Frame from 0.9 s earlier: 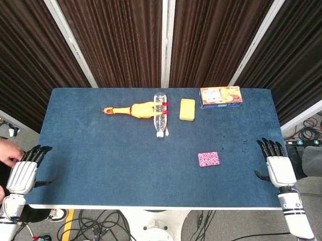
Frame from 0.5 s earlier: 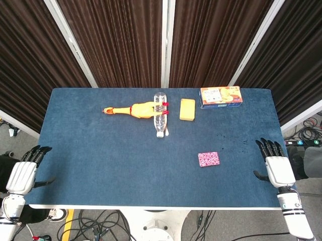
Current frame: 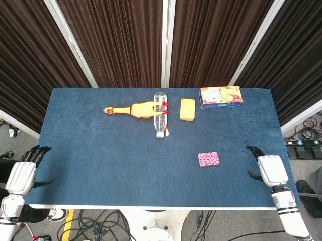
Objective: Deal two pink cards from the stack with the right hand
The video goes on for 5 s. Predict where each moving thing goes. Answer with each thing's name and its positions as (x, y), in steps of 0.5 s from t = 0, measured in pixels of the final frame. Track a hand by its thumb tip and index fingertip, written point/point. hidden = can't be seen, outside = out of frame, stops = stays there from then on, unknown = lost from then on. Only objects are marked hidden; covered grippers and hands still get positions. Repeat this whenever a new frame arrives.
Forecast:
pink patterned card: (208, 159) (208, 159) (208, 159) (208, 159) (208, 159) (208, 159) (208, 159) (208, 159) (195, 158) (178, 160) (173, 161)
left robot hand: (55, 178)/(51, 148) (54, 178)/(51, 148) (53, 179)/(49, 149) (52, 179)/(47, 149) (50, 179)/(46, 149) (49, 179)/(44, 148) (49, 179)/(44, 149) (49, 179)/(44, 149) (48, 179)/(43, 149) (46, 179)/(41, 149) (45, 179)/(39, 150)
right robot hand: (248, 171)/(246, 147) (237, 170)/(231, 149) (219, 168)/(209, 148) (213, 167)/(204, 149) (211, 167)/(202, 150) (210, 166)/(201, 150) (210, 166)/(202, 149) (210, 165)/(201, 148) (197, 165)/(188, 148) (181, 166)/(171, 150) (175, 167)/(165, 151)

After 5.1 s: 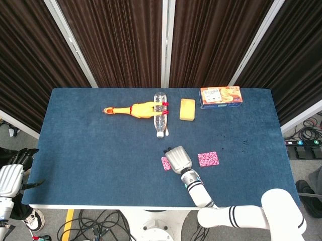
pink patterned card: (208, 159) (208, 159) (208, 159) (208, 159) (208, 159) (208, 159) (208, 158) (206, 151) (197, 142) (193, 140) (193, 140)
right robot hand: (175, 168)/(164, 152) (175, 167)/(163, 147) (207, 161)/(195, 139) (214, 168)/(203, 148) (212, 167)/(202, 149) (211, 167)/(202, 150) (211, 165)/(202, 148) (209, 159)/(200, 141) (199, 149)/(190, 132) (194, 147)/(185, 131) (201, 148)/(191, 130)

